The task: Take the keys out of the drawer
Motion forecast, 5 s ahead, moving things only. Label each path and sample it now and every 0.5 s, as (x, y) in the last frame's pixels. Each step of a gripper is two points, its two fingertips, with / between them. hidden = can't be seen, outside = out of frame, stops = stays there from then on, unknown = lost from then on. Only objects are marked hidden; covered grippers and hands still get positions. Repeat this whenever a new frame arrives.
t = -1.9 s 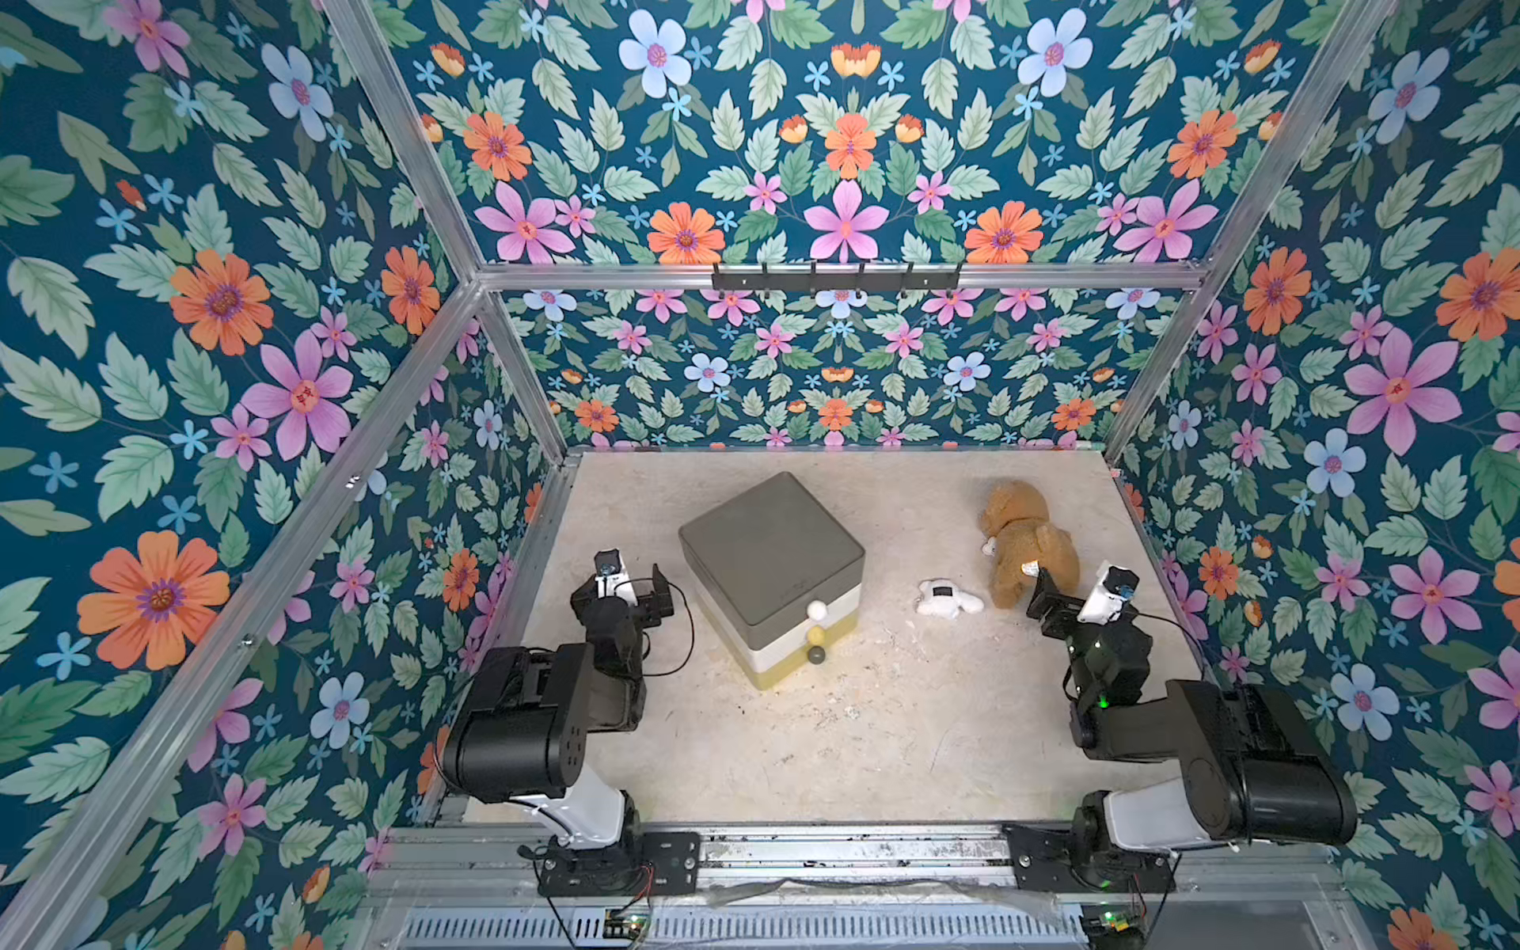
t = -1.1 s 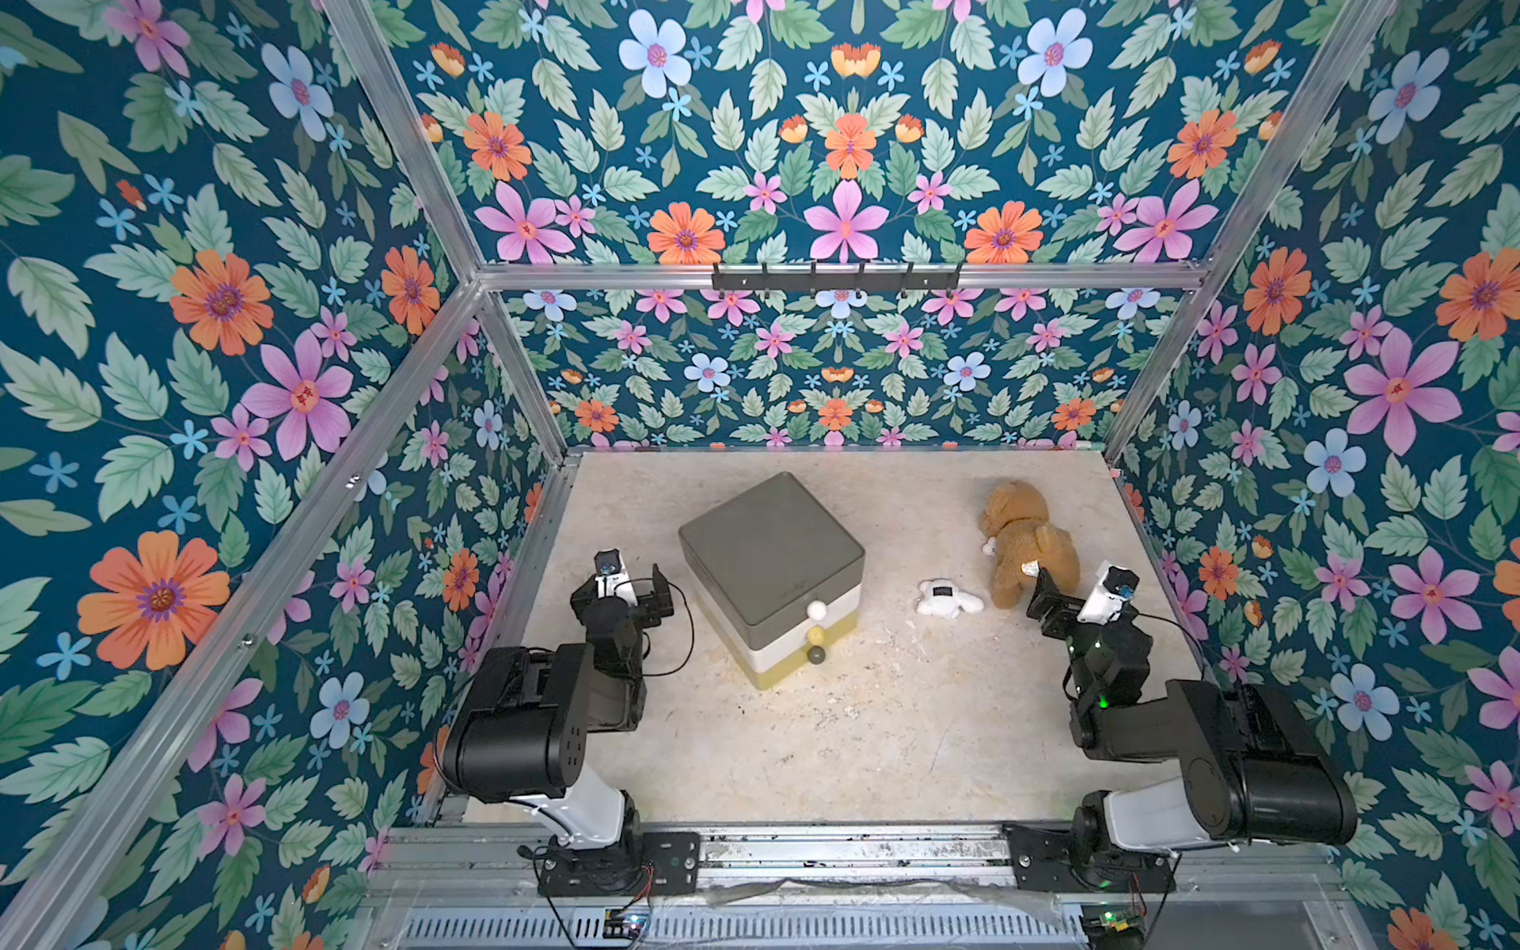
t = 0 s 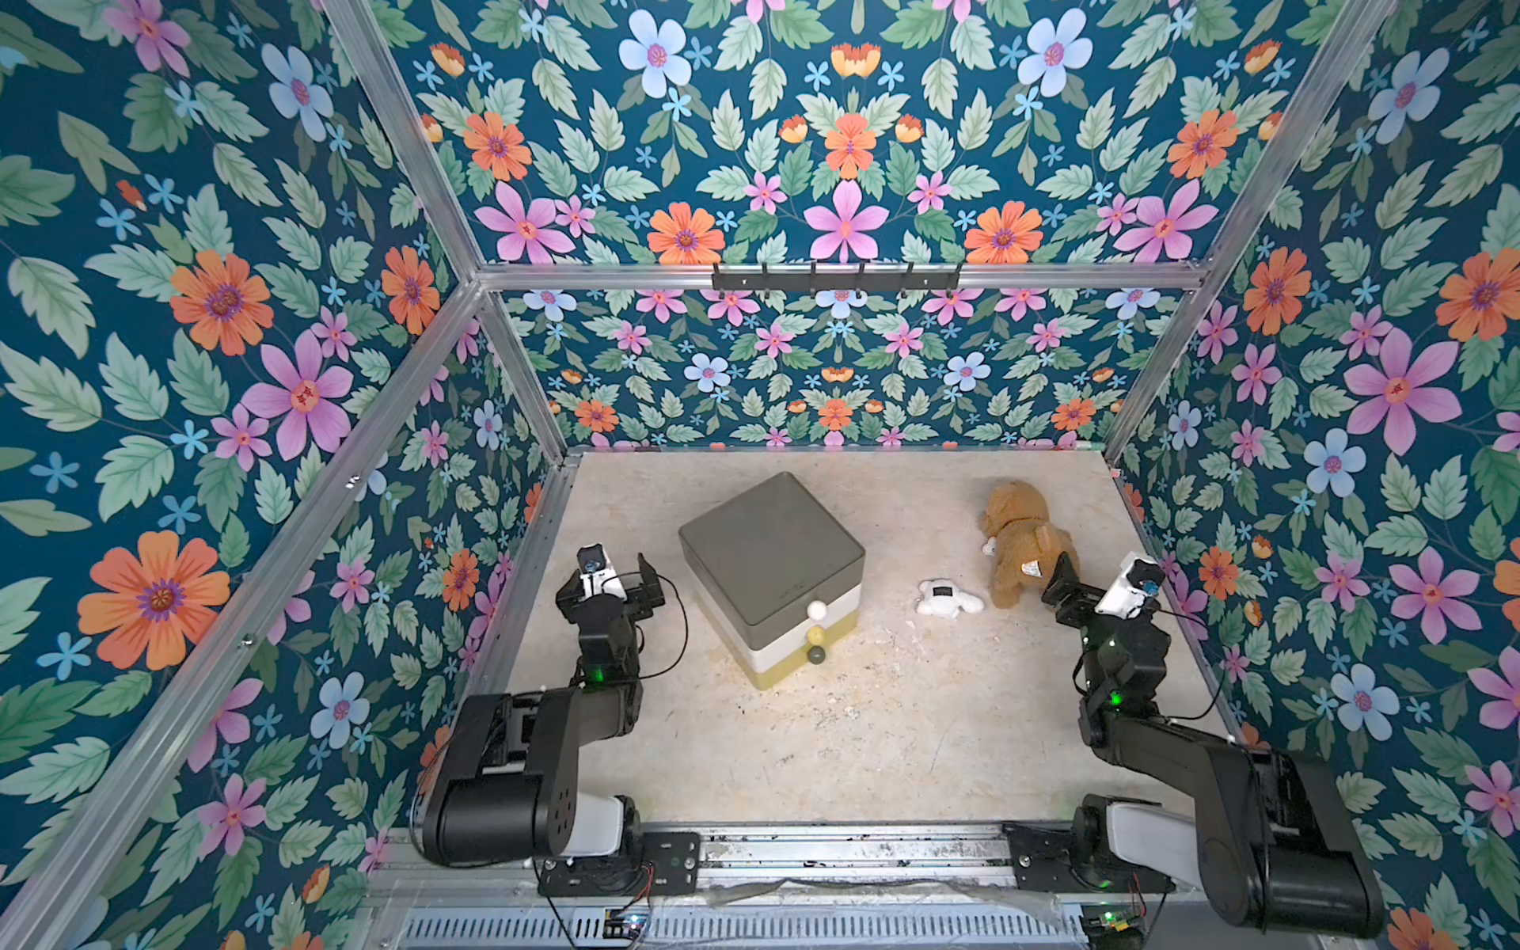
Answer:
left gripper: (641, 556)/(582, 565) (601, 537)/(551, 556) (635, 506)/(598, 522) (675, 483)/(655, 503) (718, 464)/(719, 496) (715, 468)/(720, 500) (716, 476)/(721, 507) (720, 477)/(725, 508) (722, 480)/(727, 511) (713, 475)/(720, 506) (703, 470)/(710, 503)
right gripper: (1062, 556)/(1116, 570) (1083, 520)/(1116, 551) (1041, 513)/(1065, 548) (980, 520)/(1006, 554) (908, 536)/(942, 567) (863, 547)/(898, 579) (838, 539)/(870, 574) (827, 531)/(859, 566) (822, 525)/(855, 558) (831, 520)/(864, 554) (855, 560)/(893, 587)

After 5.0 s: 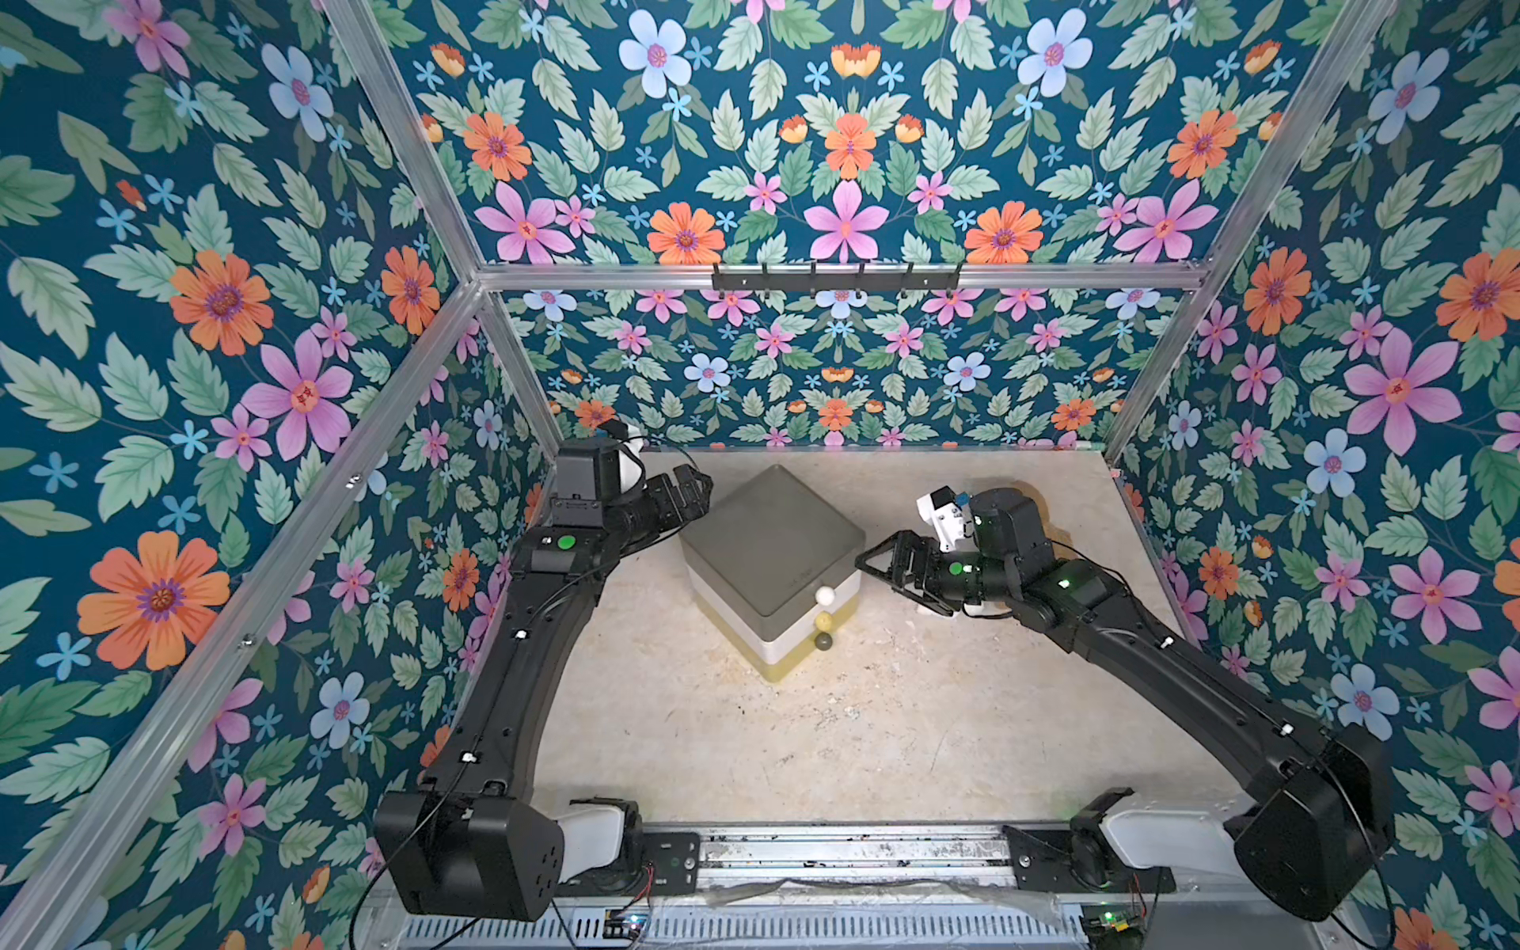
left gripper: (703, 470)/(710, 503) (724, 470)/(725, 503) (745, 470)/(742, 503) (756, 474)/(753, 507) (778, 498)/(774, 529) stops
right gripper: (855, 560)/(893, 587) (853, 565)/(888, 591) (855, 578)/(885, 604) (851, 583)/(876, 609) (839, 591)/(858, 612) (828, 589)/(844, 608) (823, 589)/(836, 608) (818, 589)/(830, 606) (819, 591)/(829, 604) (823, 595)/(833, 607) (836, 605)/(845, 617)

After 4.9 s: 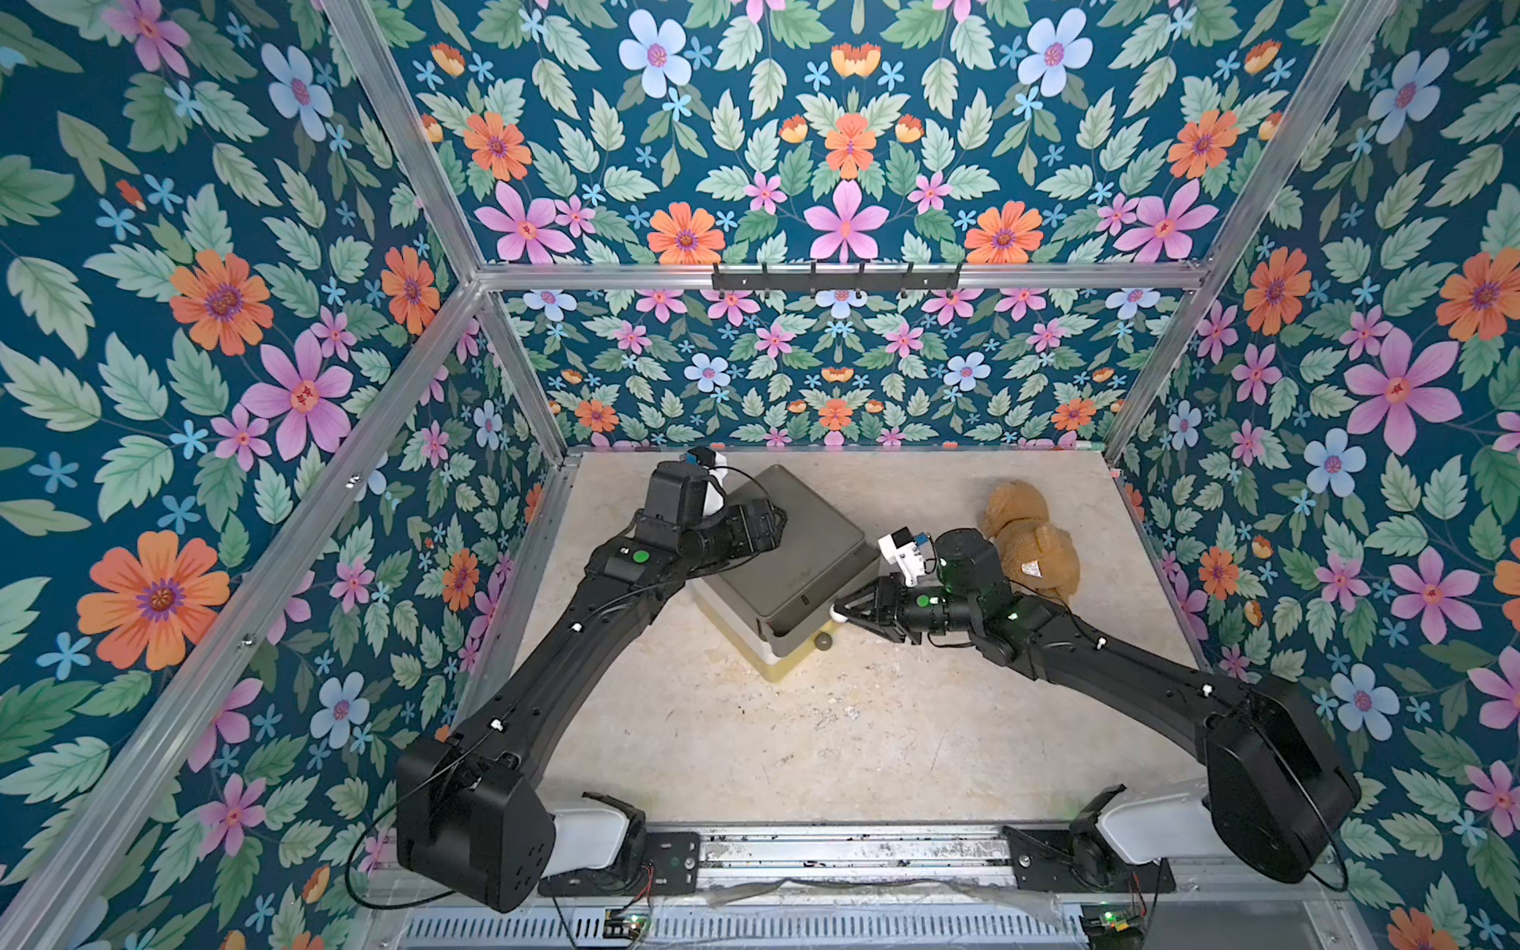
grey drawer with white knob: (791, 570) (807, 584) (819, 594) (824, 598) (829, 602) stops
key with red tag: hidden (817, 587) (829, 591) (833, 595) (837, 599) stops
key with red tag: hidden (793, 620) (807, 627) (812, 631) (817, 635) stops
right gripper: (834, 603)/(843, 615) (850, 620)/(860, 632) (864, 627)/(874, 641) (870, 632)/(880, 645) (876, 637)/(885, 649) (882, 641)/(891, 654) (885, 633)/(895, 649) (876, 606)/(888, 622) (866, 582)/(881, 597) (853, 592)/(869, 606) (837, 604)/(853, 618)

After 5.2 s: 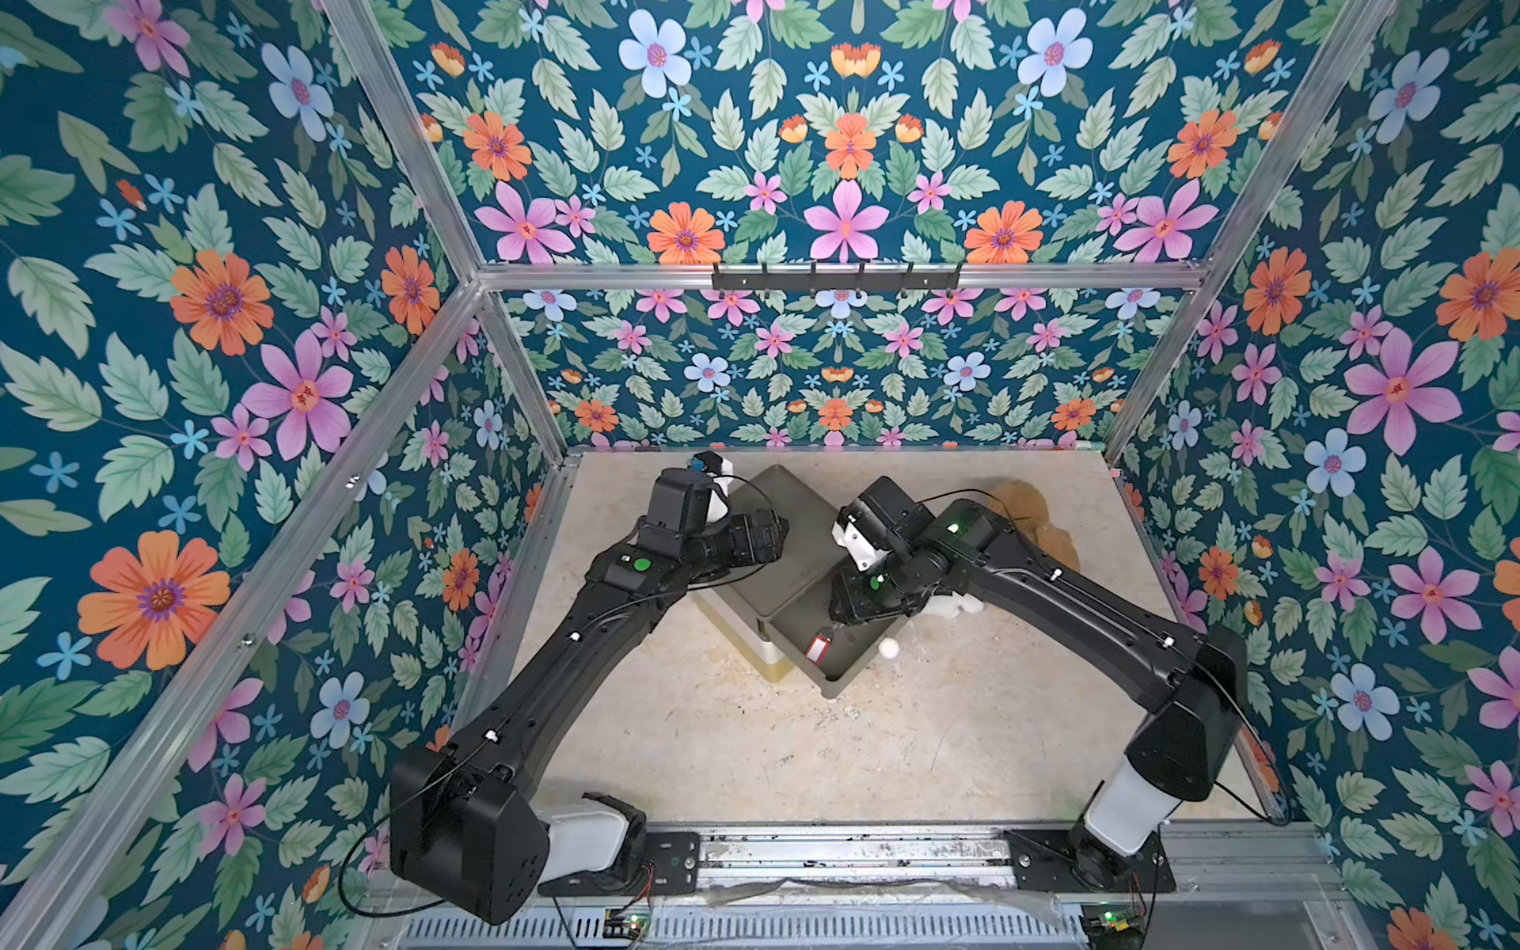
key with red tag: (843, 603) hidden hidden (843, 603) hidden hidden hidden hidden (851, 600) (893, 568) (997, 584)
left gripper: (786, 520)/(781, 551) (793, 517)/(788, 548) (797, 515)/(792, 546) (797, 517)/(792, 547) (793, 522)/(788, 553) (789, 526)/(785, 557) (787, 529)/(782, 560) (785, 531)/(780, 563) (782, 533)/(777, 567) (791, 544)/(784, 577) (848, 541)/(831, 577)
right gripper: (831, 608)/(848, 622) (836, 616)/(851, 632) (838, 615)/(854, 629) (838, 608)/(854, 620) (835, 608)/(848, 618) (832, 609)/(843, 617) (834, 610)/(843, 617) (838, 610)/(846, 616) (850, 601)/(857, 606) (893, 558)/(898, 565) (997, 570)/(1002, 577)

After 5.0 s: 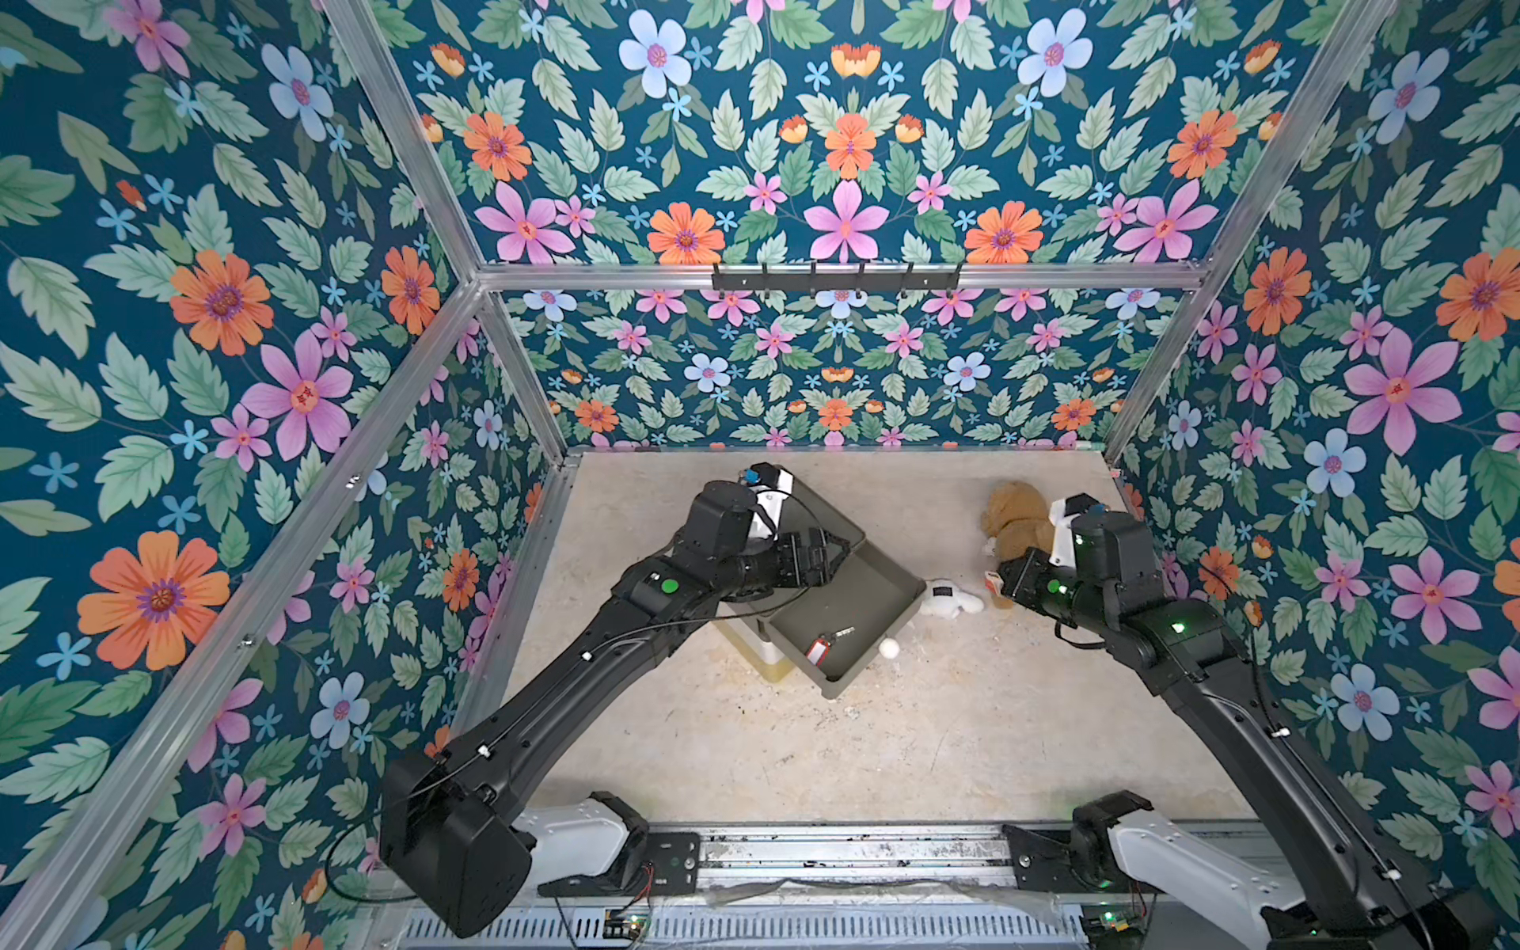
key with red tag: (997, 584) (983, 655) (962, 657) (956, 658) (962, 660) (971, 664) (976, 677) stops
left gripper: (848, 541)/(831, 577) (850, 546)/(836, 582) (848, 552)/(834, 588) (848, 553)/(834, 588) (850, 551)/(836, 587) (842, 550)/(829, 588) (831, 549)/(822, 587) (810, 549)/(803, 587) (793, 568)/(786, 606) (769, 572)/(765, 613) (769, 565)/(767, 608)
right gripper: (997, 570)/(1002, 577) (983, 644)/(986, 651) (962, 644)/(964, 651) (959, 647)/(961, 654) (974, 648)/(976, 655) (986, 630)/(994, 642) (1000, 601)/(1014, 617) (881, 563)/(895, 579) (869, 589)/(884, 603) (836, 613)/(853, 627) (829, 634)/(846, 646)

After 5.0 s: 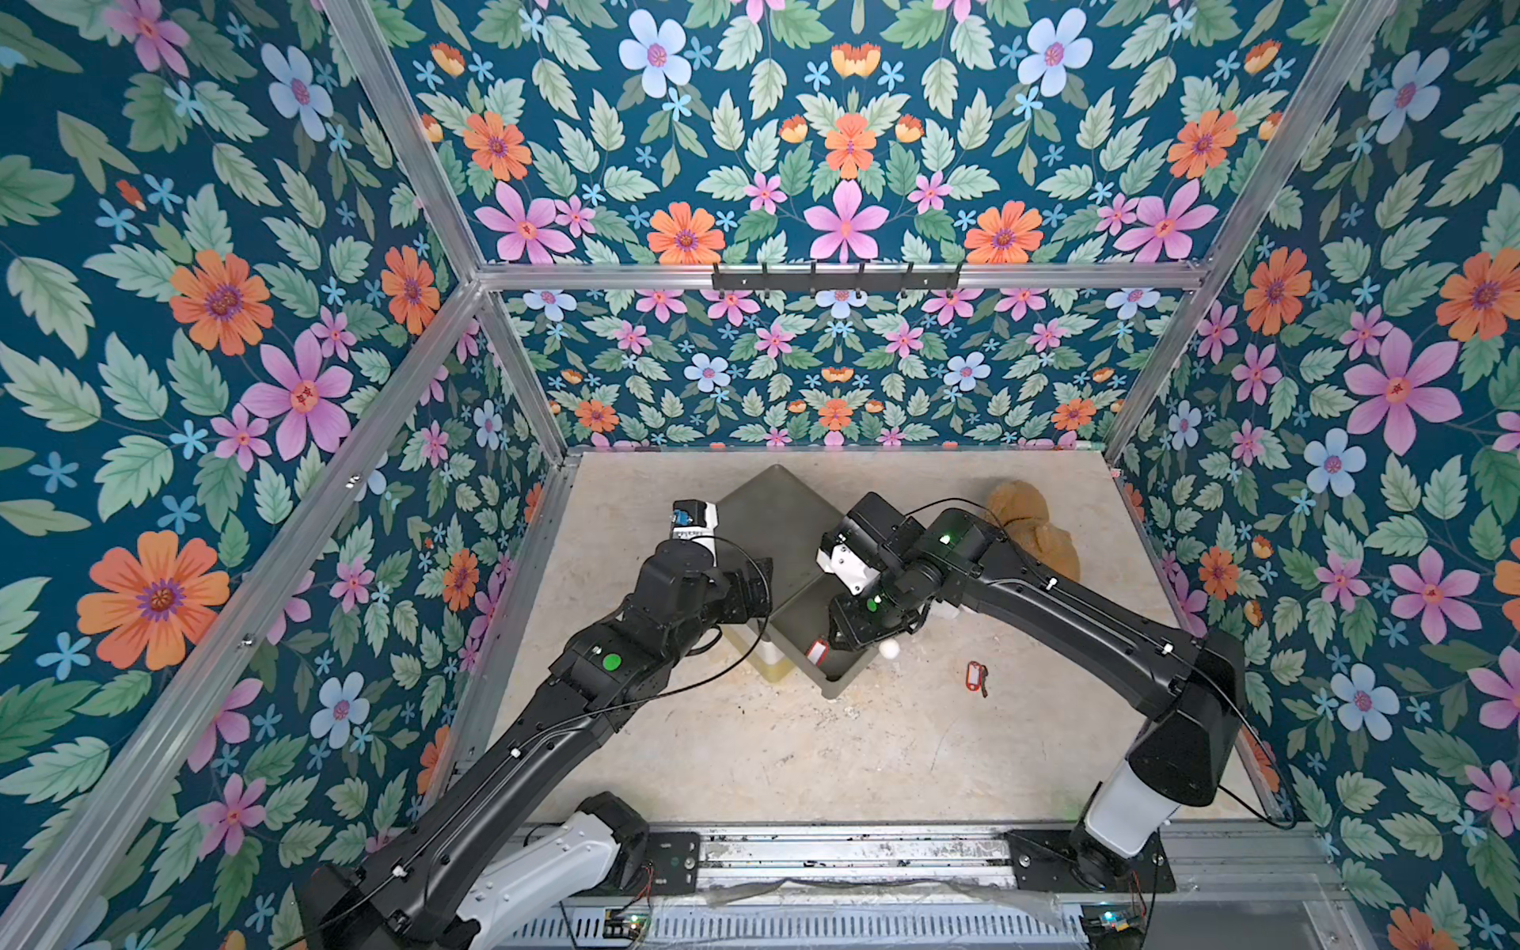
key with red tag: (826, 641) hidden hidden (823, 633) (828, 605) (864, 561) (949, 543) (982, 595) (1003, 656) (1005, 682) (1002, 682)
left gripper: (769, 565)/(767, 608) (769, 565)/(767, 608) (769, 565)/(767, 608) (770, 565)/(768, 608) (774, 563)/(772, 606) (792, 554)/(787, 597) (840, 553)/(822, 596) (875, 570)/(856, 611) (903, 590)/(886, 630) stops
right gripper: (829, 634)/(846, 646) (812, 646)/(829, 655) (818, 641)/(830, 649) (824, 631)/(834, 638) (838, 603)/(845, 610) (867, 561)/(872, 568) (958, 532)/(963, 539) (991, 584)/(995, 591) (1006, 647)/(1011, 654) (1000, 667)/(1005, 674) (995, 661)/(1009, 677)

